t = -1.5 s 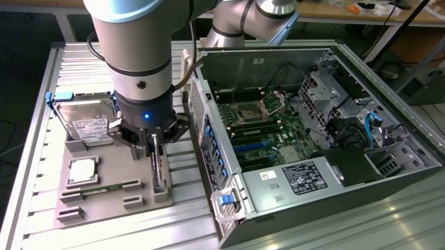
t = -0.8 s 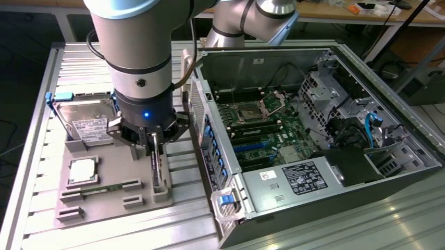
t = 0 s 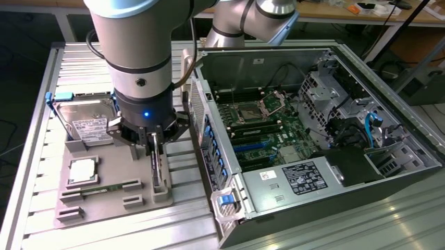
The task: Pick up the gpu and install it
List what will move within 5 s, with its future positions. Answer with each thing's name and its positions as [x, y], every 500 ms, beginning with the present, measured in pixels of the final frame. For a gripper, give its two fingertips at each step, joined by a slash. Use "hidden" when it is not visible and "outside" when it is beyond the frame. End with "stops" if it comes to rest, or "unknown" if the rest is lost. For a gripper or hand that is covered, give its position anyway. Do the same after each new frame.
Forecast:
graphics card: [155, 156] [154, 151] [153, 145] [153, 139] [152, 134] [151, 130] [151, 128] [150, 126] [150, 124] stops
black two-finger gripper: [149, 155]/[161, 153] [148, 149]/[160, 148] [147, 143]/[160, 142] [146, 137]/[159, 136] [145, 132]/[159, 130] [144, 129]/[158, 128] [144, 127]/[158, 126] [143, 125]/[158, 124] [143, 123]/[158, 122] stops

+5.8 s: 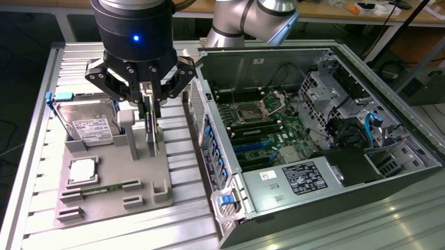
graphics card: [149, 119] [151, 118] [155, 118] [160, 117] [164, 114] [168, 110] [171, 106] [175, 103] [176, 98] [183, 95] [192, 92]
black two-finger gripper: [143, 118]/[157, 117] [144, 118]/[159, 117] [147, 118]/[163, 116] [152, 117]/[167, 115] [156, 114]/[171, 113] [160, 111]/[175, 109] [163, 107]/[179, 106] [166, 105]/[182, 103] [167, 100]/[183, 98] [175, 97]/[191, 95] [183, 94]/[199, 93]

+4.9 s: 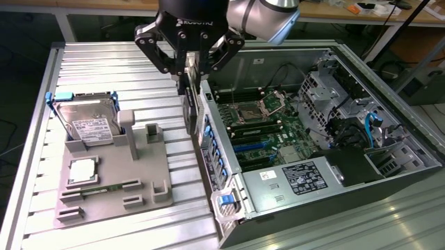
graphics card: [191, 92] [196, 91] [202, 90] [207, 89] [209, 89] [214, 88] [219, 88] [225, 87] [232, 87] [239, 86] [245, 86]
black two-finger gripper: [182, 94]/[198, 93] [188, 94]/[204, 92] [194, 93]/[210, 91] [199, 92]/[214, 91] [202, 92]/[217, 90] [206, 92]/[222, 90] [212, 91]/[227, 90] [218, 91]/[232, 89] [225, 90]/[239, 88] [233, 89]/[247, 88] [238, 88]/[252, 87]

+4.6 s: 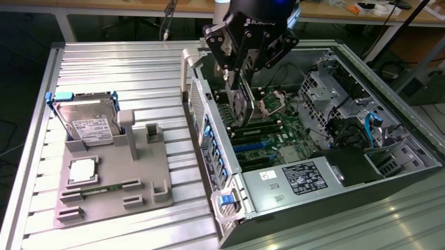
graphics card: [241, 86] [246, 86] [253, 85] [262, 84] [270, 83] [279, 82] [287, 81] [295, 81] [303, 80] stops
black two-finger gripper: [234, 89]/[248, 87] [239, 88]/[253, 87] [247, 88]/[261, 87] [257, 87]/[270, 86] [266, 87]/[278, 85] [275, 86]/[287, 84] [284, 85]/[296, 84] [293, 84]/[304, 83] [302, 83]/[313, 82] stops

